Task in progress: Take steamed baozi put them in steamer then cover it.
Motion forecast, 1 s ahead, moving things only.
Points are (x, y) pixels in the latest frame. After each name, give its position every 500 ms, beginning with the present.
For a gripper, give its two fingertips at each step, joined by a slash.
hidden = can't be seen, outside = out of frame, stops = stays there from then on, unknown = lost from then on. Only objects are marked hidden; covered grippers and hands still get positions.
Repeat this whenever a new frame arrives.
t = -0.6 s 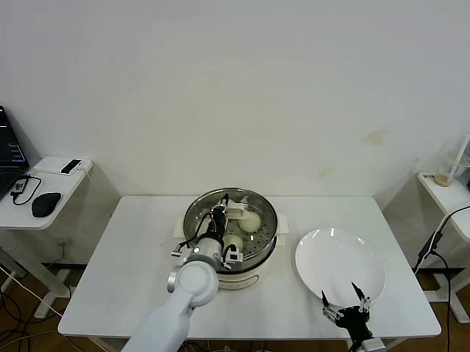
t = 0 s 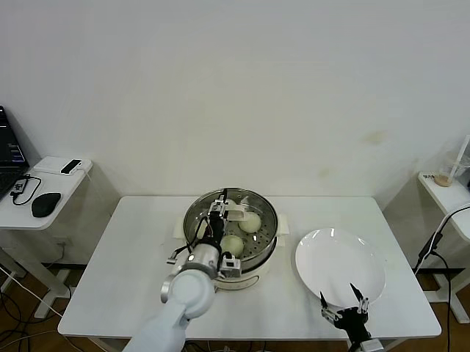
robot's left gripper: (227, 193)/(228, 204) (217, 201)/(227, 224) (175, 230)/(206, 246)

